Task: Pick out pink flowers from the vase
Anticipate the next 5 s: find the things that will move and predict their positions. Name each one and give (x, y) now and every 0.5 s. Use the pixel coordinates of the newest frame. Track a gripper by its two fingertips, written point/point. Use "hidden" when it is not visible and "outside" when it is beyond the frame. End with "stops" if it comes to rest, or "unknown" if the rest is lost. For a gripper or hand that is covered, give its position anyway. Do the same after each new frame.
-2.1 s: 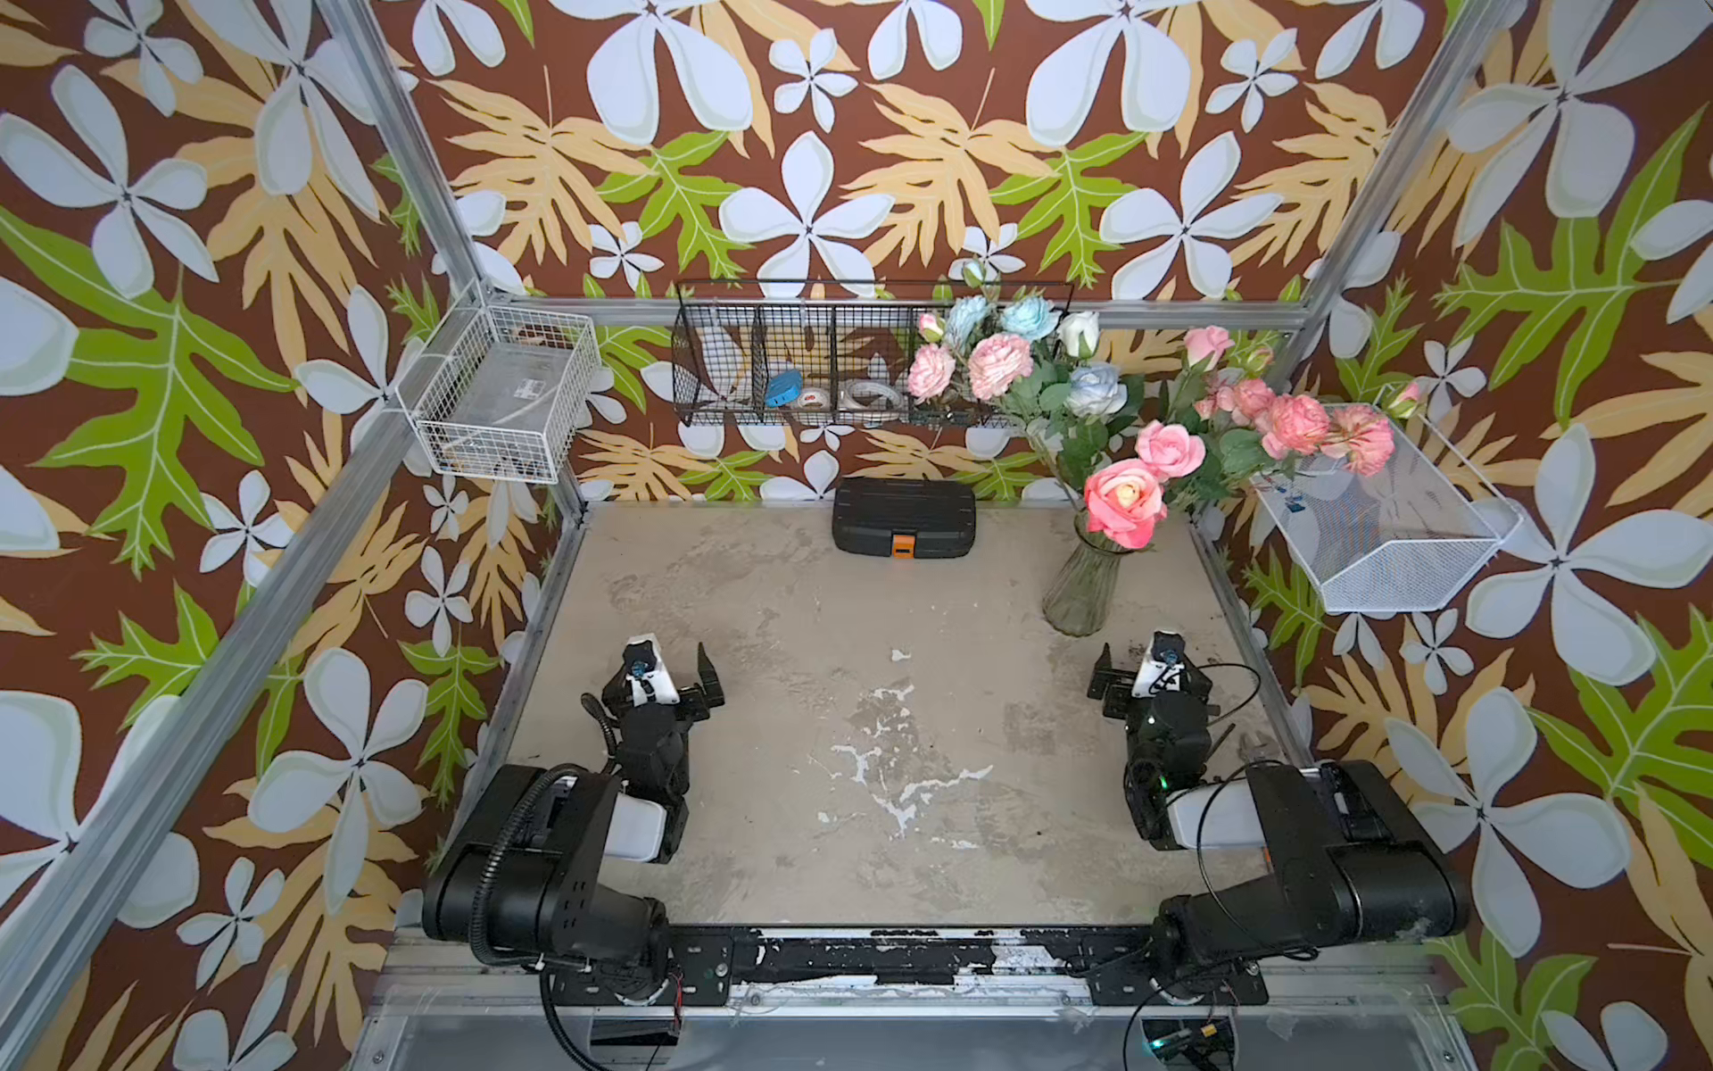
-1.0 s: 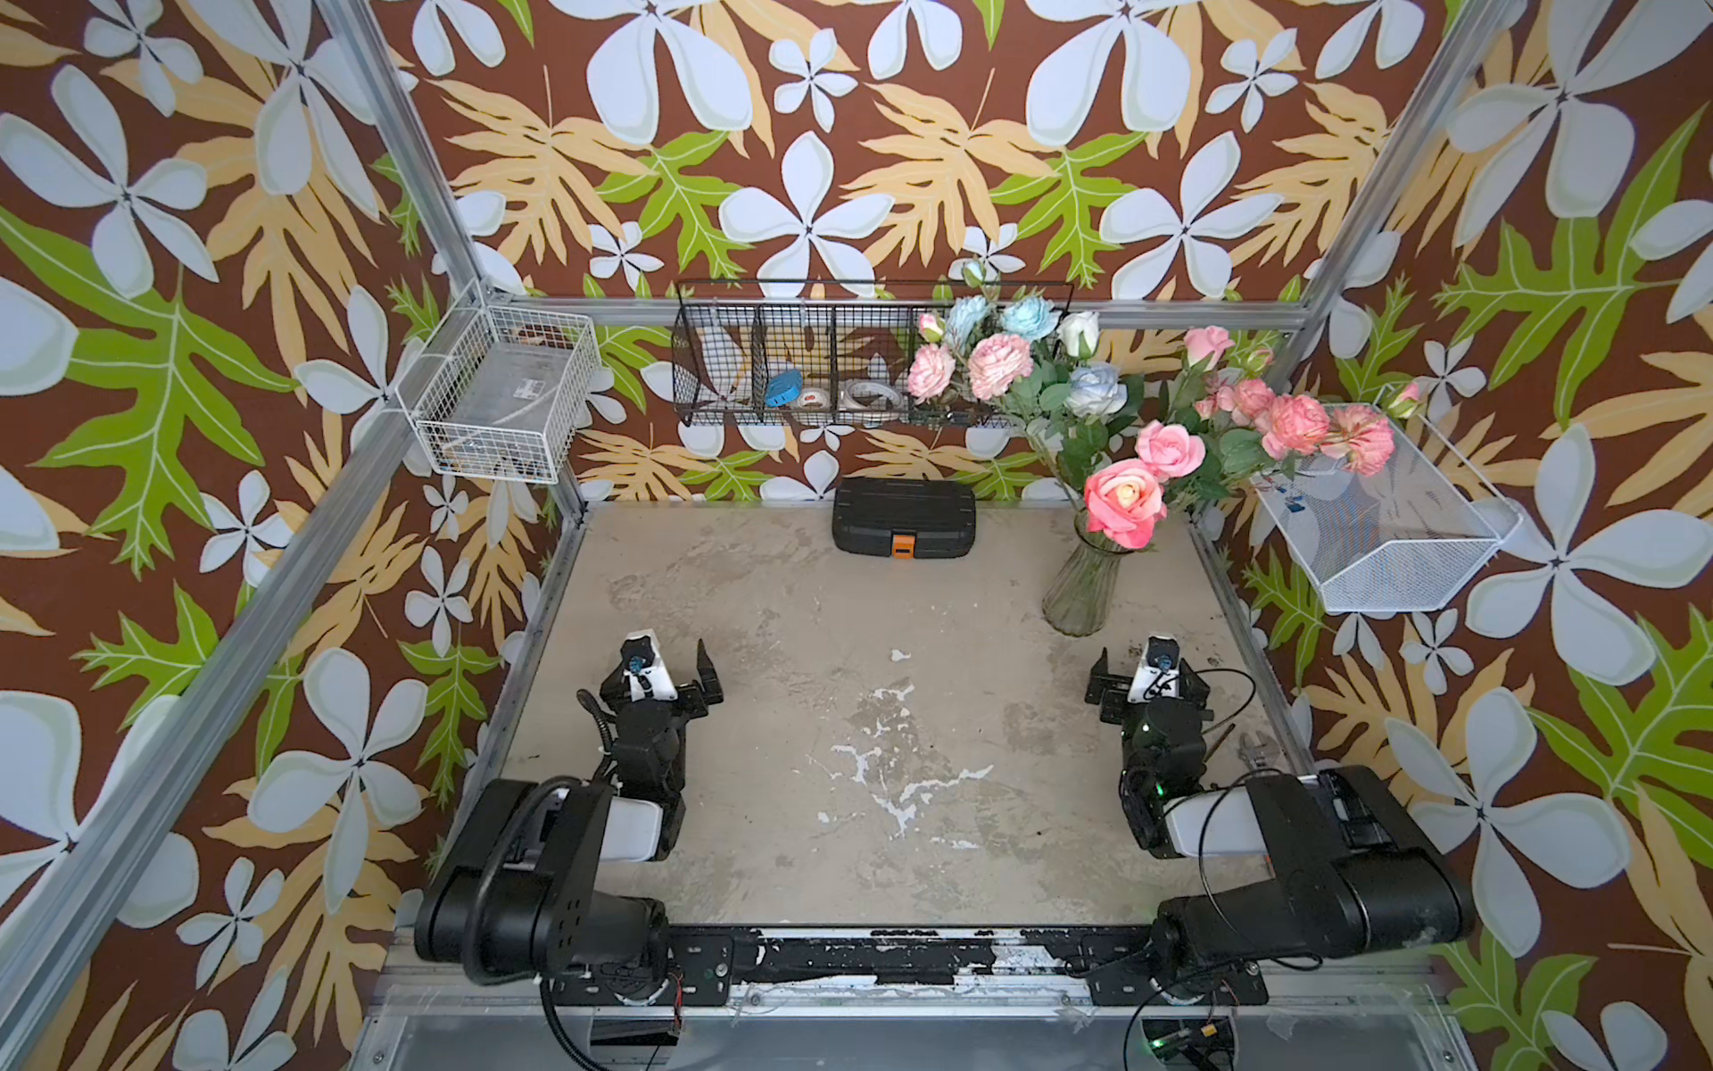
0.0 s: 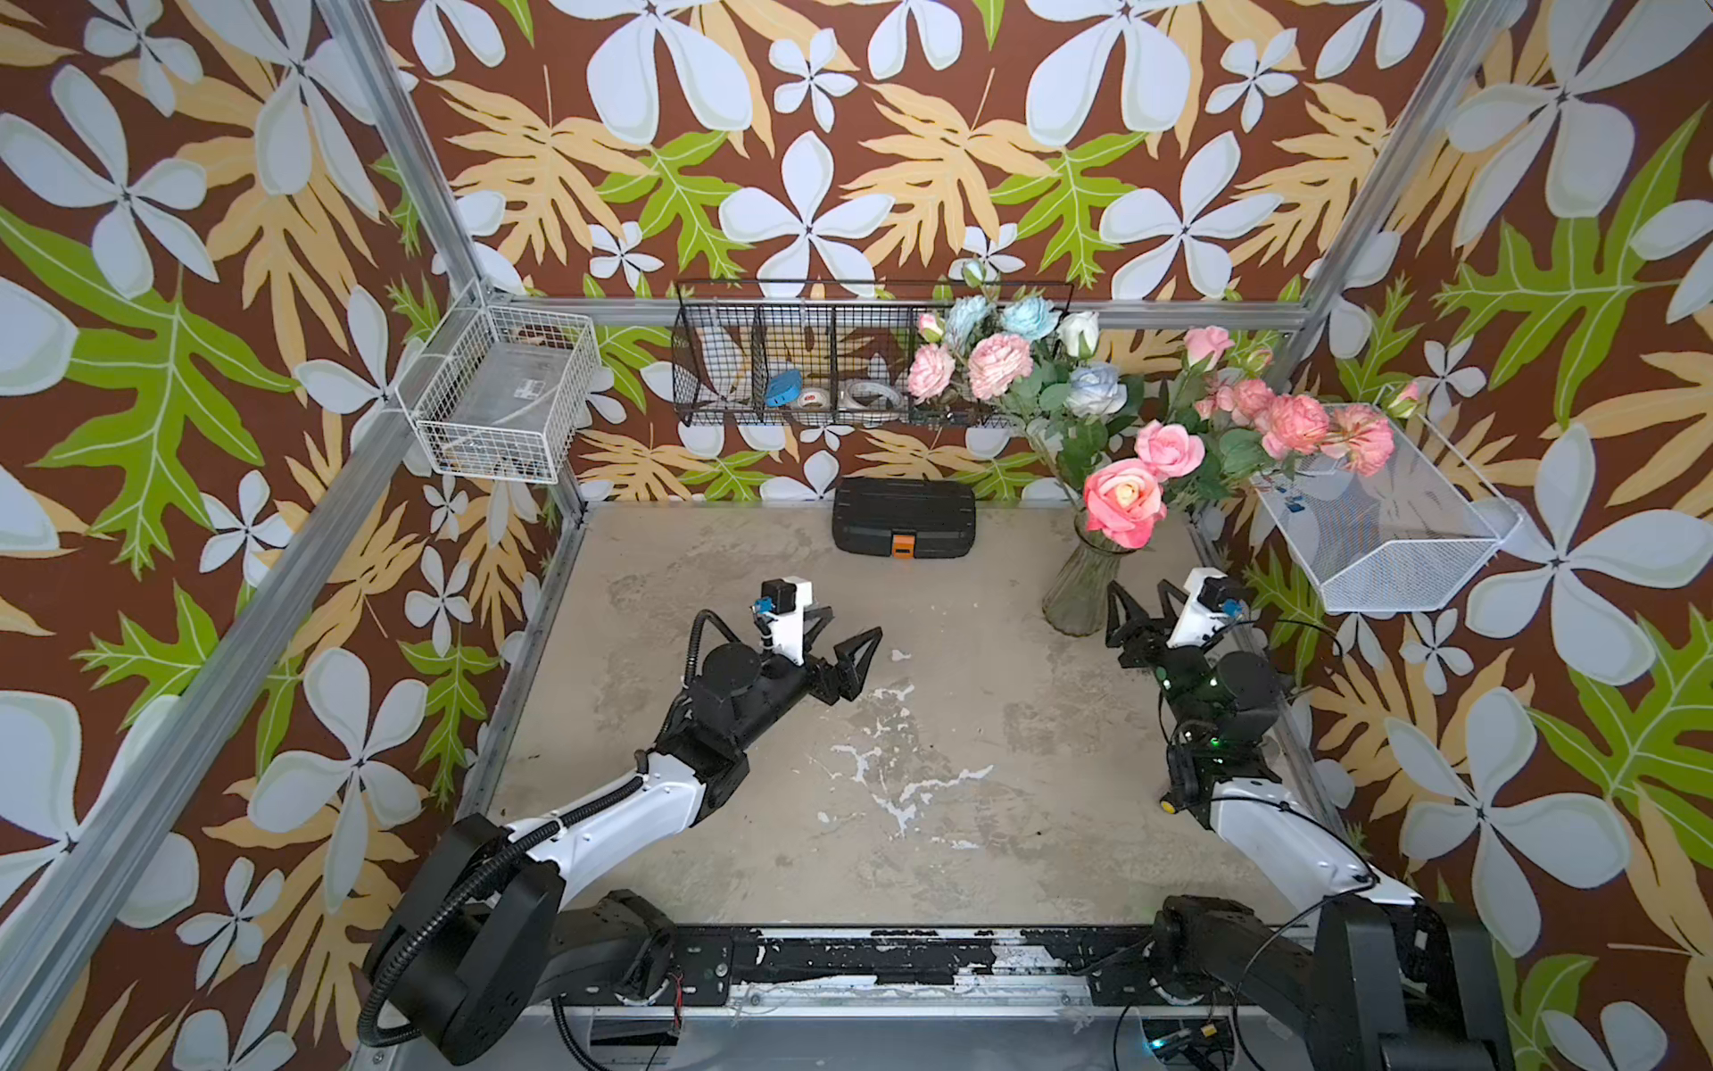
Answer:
pale pink rose: (1143, 498) (1143, 498) (1143, 498) (1140, 495) (1140, 493) (1176, 431) (1248, 365) (1054, 419) (803, 517) (733, 572) (733, 602)
robot's left gripper: (833, 611)/(880, 632) (826, 609)/(874, 635) (824, 610)/(871, 637) (822, 611)/(870, 637) (821, 604)/(870, 630) (809, 582)/(859, 613) (803, 581)/(853, 615) (750, 605)/(812, 614) (645, 706)/(707, 680) (648, 714)/(708, 688) (663, 714)/(720, 692)
robot's right gripper: (1113, 584)/(1160, 583) (1112, 553)/(1161, 542) (1107, 527)/(1137, 518) (1111, 510)/(1127, 504) (1122, 499)/(1126, 497) (1163, 436)/(1167, 434) (1222, 376)/(1227, 373) (1079, 436)/(1081, 434) (797, 522)/(799, 521) (731, 564)/(733, 565) (735, 580)/(747, 587)

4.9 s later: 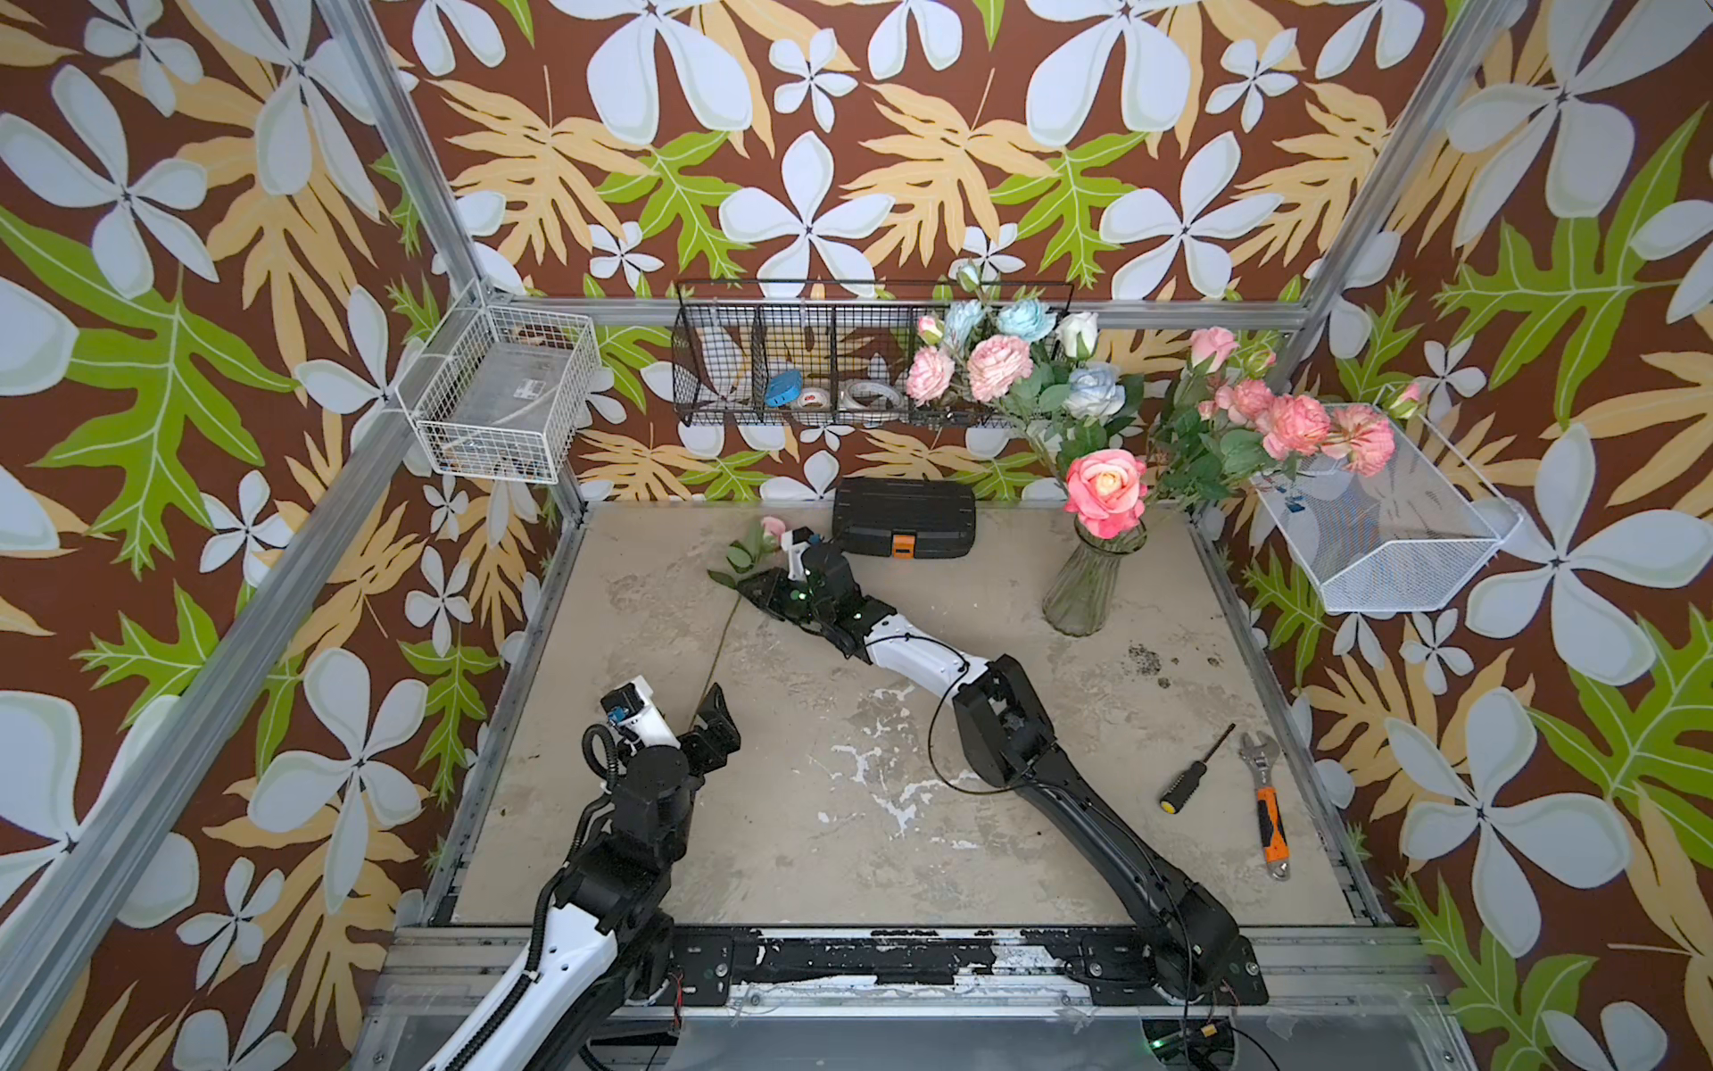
large coral pink rose: (1097, 519) (1097, 519) (1097, 519) (1097, 519) (1097, 519) (1097, 519) (1095, 515) (1099, 500) (1105, 493) (1103, 479) (1124, 412)
robot's left gripper: (661, 712)/(719, 689) (669, 704)/(725, 683) (684, 651)/(743, 642) (834, 594)/(878, 625) (853, 612)/(891, 656) (837, 624)/(878, 670) (831, 627)/(873, 671) (833, 628)/(874, 669) (832, 631)/(873, 673) (832, 631)/(873, 673) (835, 617)/(875, 662)
robot's right gripper: (736, 583)/(743, 588) (741, 562)/(754, 565) (836, 690)/(851, 673) (1093, 626)/(1132, 623) (1086, 572)/(1141, 563) (1079, 537)/(1126, 525) (1085, 522)/(1101, 517) (1091, 510)/(1095, 509) (1094, 505)/(1097, 503) (1094, 488)/(1098, 487) (1106, 433)/(1110, 431)

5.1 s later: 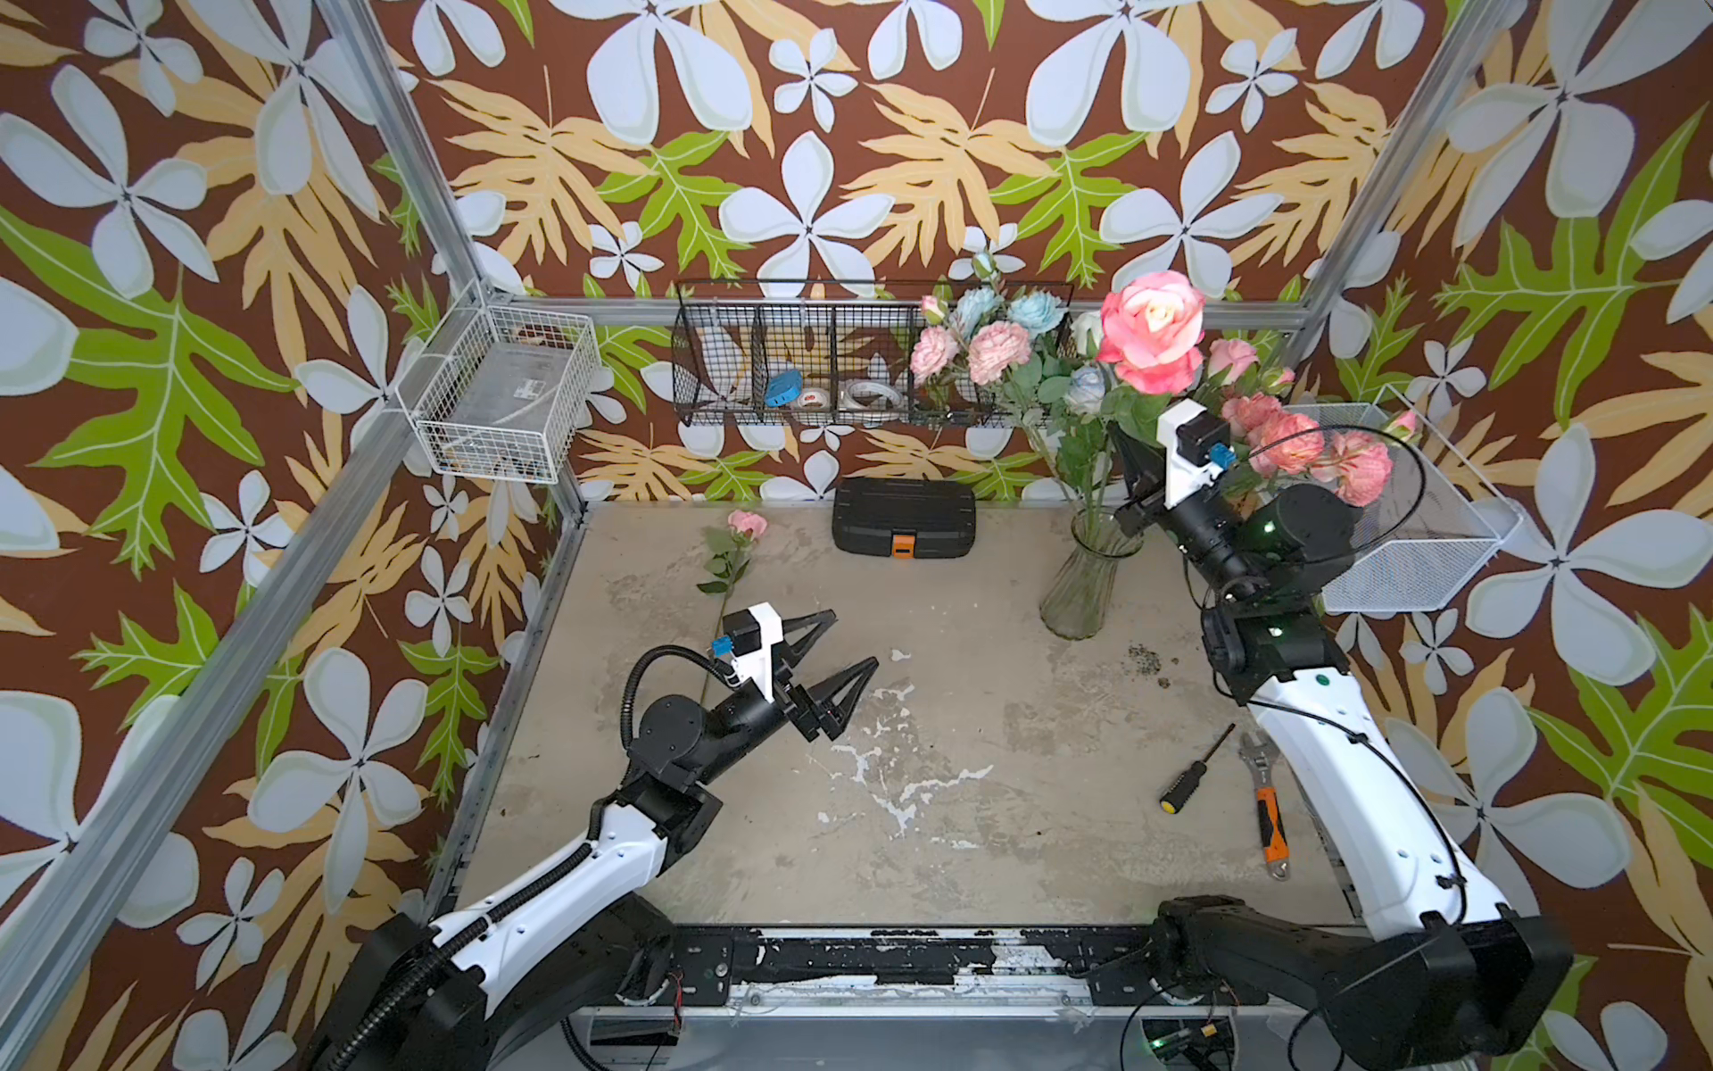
large coral pink rose: (1127, 402) (1116, 367) (948, 465) (898, 494) (866, 514) (818, 543) (787, 576) (772, 575) stops
robot's left gripper: (834, 615)/(875, 660) (837, 607)/(876, 663) (869, 615)/(903, 671) (893, 627)/(904, 645) (884, 623)/(887, 626) (809, 647)/(813, 648) (767, 652)/(771, 652) (757, 639)/(761, 639) (744, 637)/(748, 637) (731, 620)/(758, 619) (842, 602)/(878, 618)
robot's right gripper: (1109, 424)/(1114, 421) (1069, 415)/(1072, 412) (915, 517)/(916, 514) (881, 544)/(881, 542) (881, 552)/(886, 531) (936, 609)/(970, 583) (968, 646)/(1006, 620) (971, 655)/(1011, 617) (973, 653)/(1013, 615) (1002, 625)/(1051, 596) (1137, 590)/(1188, 597)

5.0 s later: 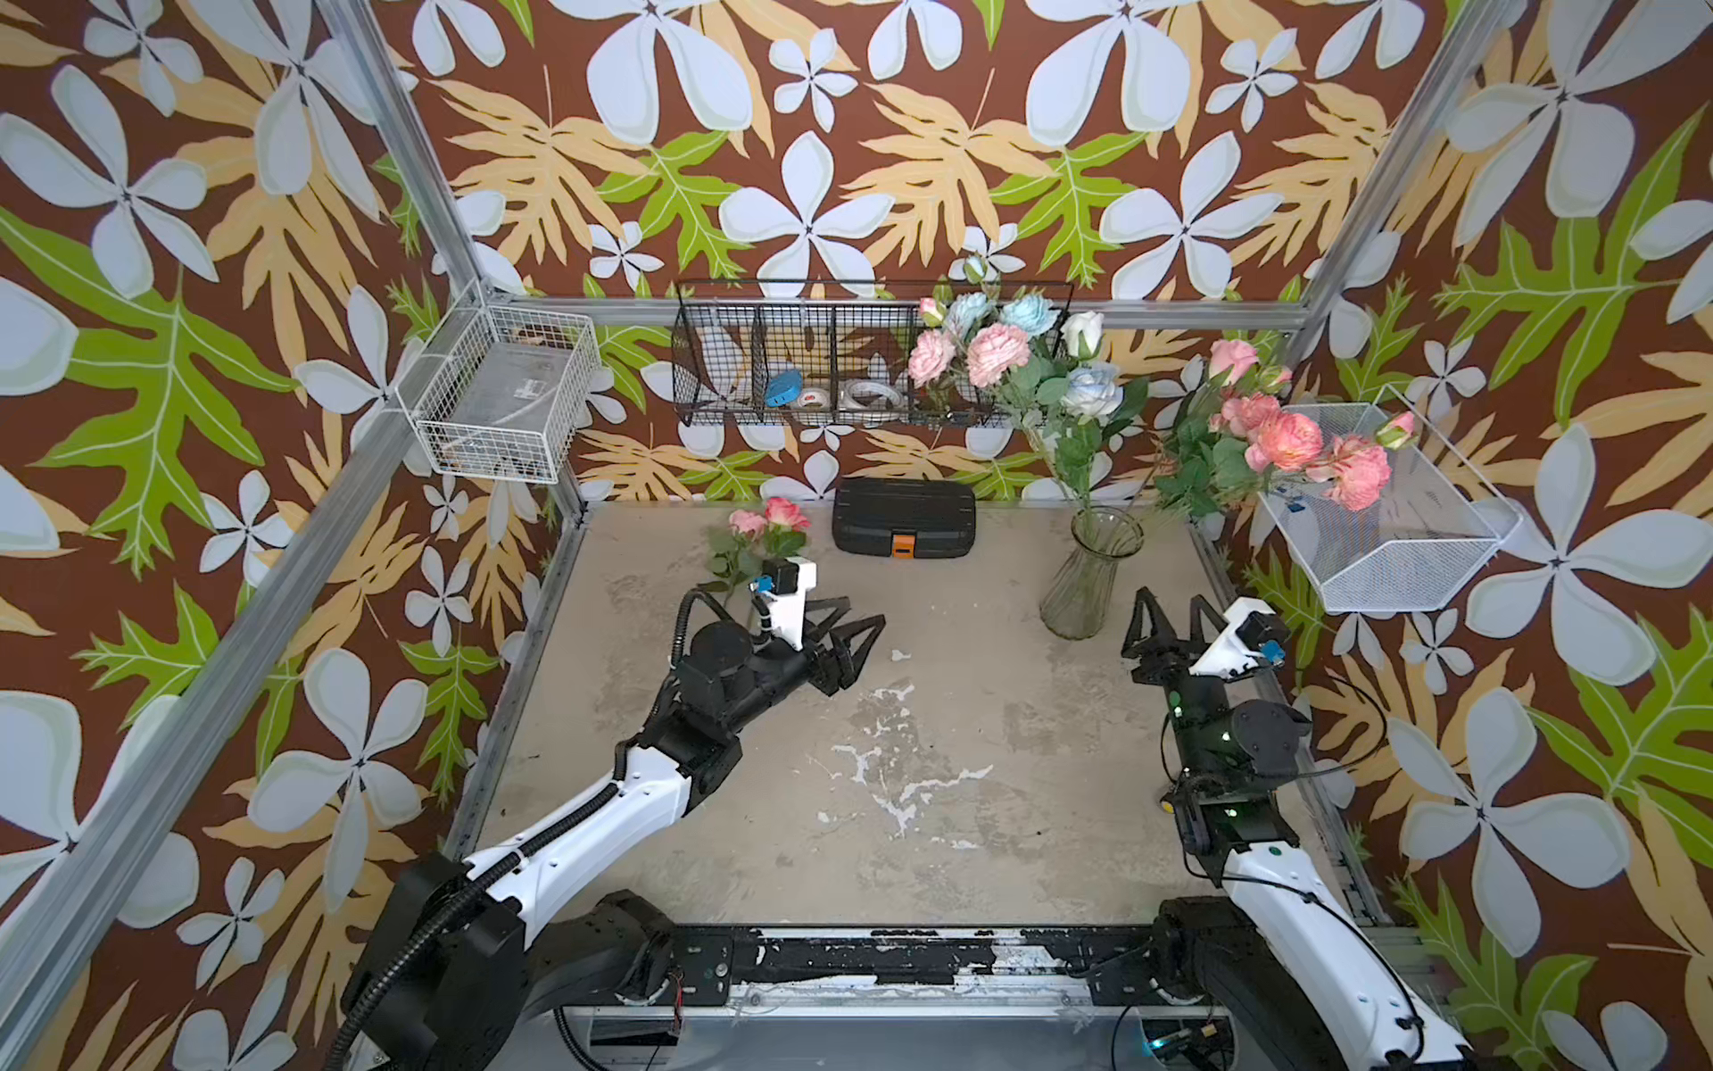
coral pink peony spray: (1258, 479) (1258, 479) (1255, 476) (1241, 462) (1235, 443) (1222, 438) (1204, 448) (1201, 456) (1196, 452) (1194, 443) (1223, 408)
robot's right gripper: (1141, 590)/(1192, 597) (1183, 546)/(1242, 557) (1165, 507)/(1213, 509) (1161, 498)/(1184, 497) (1172, 489)/(1187, 487) (1180, 467)/(1187, 466) (1155, 476)/(1186, 469) (1129, 482)/(1171, 471) (1130, 479)/(1149, 474) (1136, 473)/(1142, 471) (1155, 449)/(1161, 447)

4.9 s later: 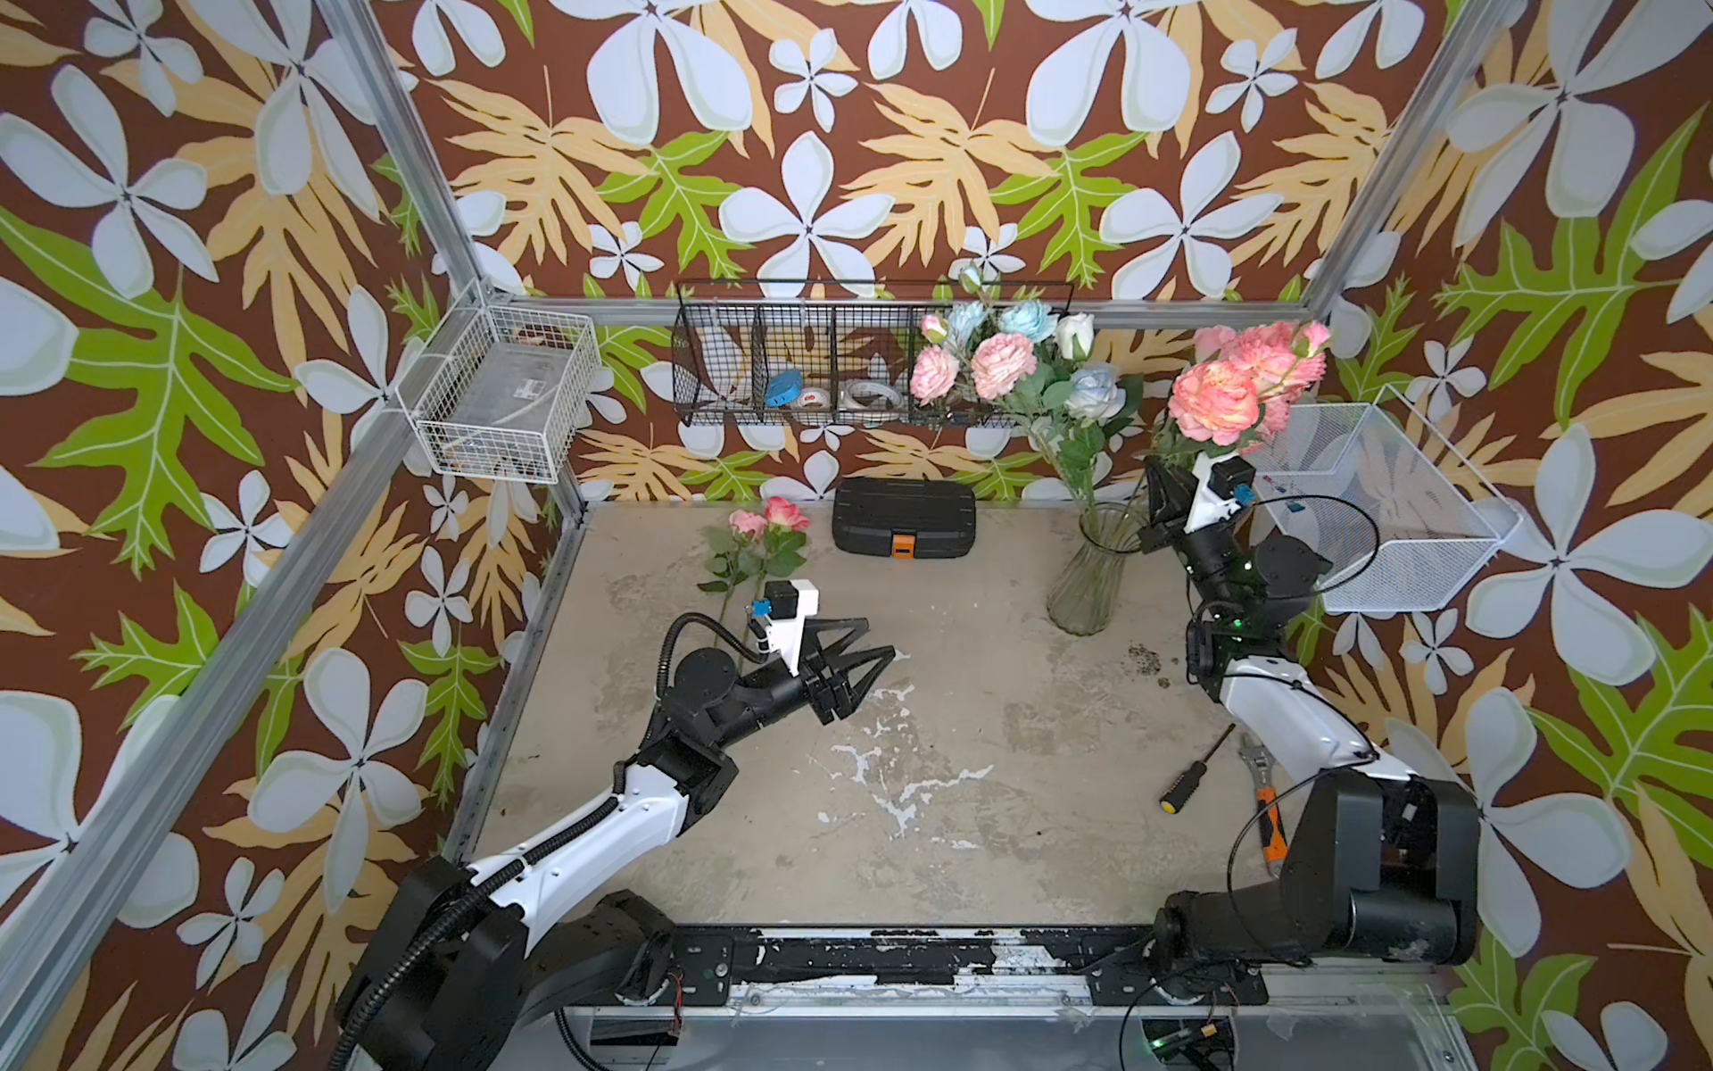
coral pink peony spray: (1207, 428) (1287, 327) (1215, 348) (977, 465) (906, 504) (892, 522) (862, 512) (796, 489) (746, 524) (696, 560) (693, 562)
robot's left gripper: (867, 624)/(892, 651) (867, 621)/(892, 649) (856, 622)/(891, 671) (863, 638)/(892, 695) (891, 651)/(908, 699) (901, 664)/(903, 667) (899, 661)/(901, 665) (813, 589)/(817, 591) (705, 602)/(710, 602) (675, 647)/(679, 647) (671, 633)/(674, 634)
robot's right gripper: (1149, 457)/(1156, 455) (1199, 384)/(1206, 382) (1114, 414)/(1120, 411) (913, 540)/(915, 536) (868, 579)/(868, 575) (864, 597)/(864, 592) (861, 602)/(872, 564) (922, 652)/(952, 599) (965, 679)/(1003, 628) (982, 679)/(1023, 627) (976, 684)/(1017, 634)

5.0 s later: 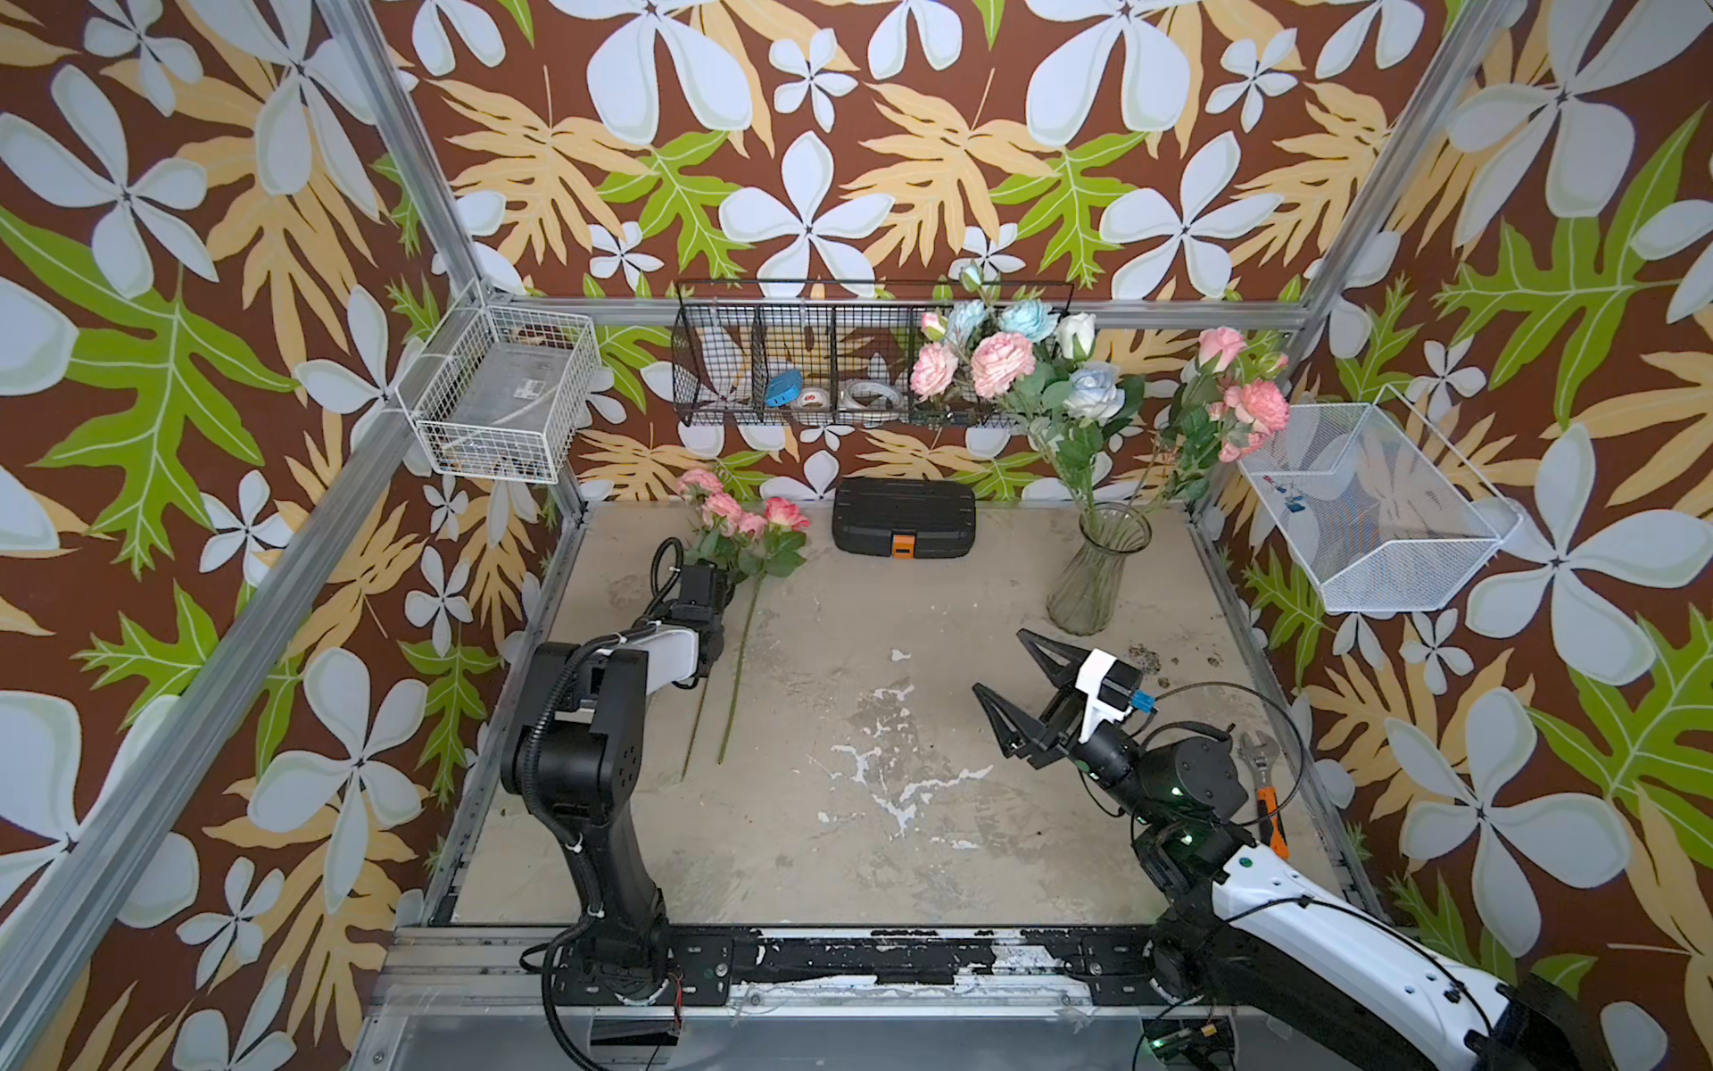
light pink peony spray: (1009, 418) (1009, 418) (1009, 418) (1009, 418) (1009, 418) (1009, 418) (1009, 418) (1012, 412) (1019, 410) (1024, 407) (1040, 394)
robot's left gripper: (670, 633)/(674, 634) (674, 625)/(677, 626) (658, 598)/(701, 600) (760, 594)/(807, 600) (830, 626)/(867, 647) stops
robot's right gripper: (976, 684)/(1017, 634) (973, 687)/(1013, 639) (997, 640)/(1050, 608) (1048, 528)/(1105, 515) (1027, 495)/(1077, 472) (1036, 471)/(1077, 453) (1038, 465)/(1073, 448) (1044, 461)/(1063, 451) (1048, 457)/(1057, 451) (1056, 455)/(1061, 452) (1066, 449)/(1071, 446)

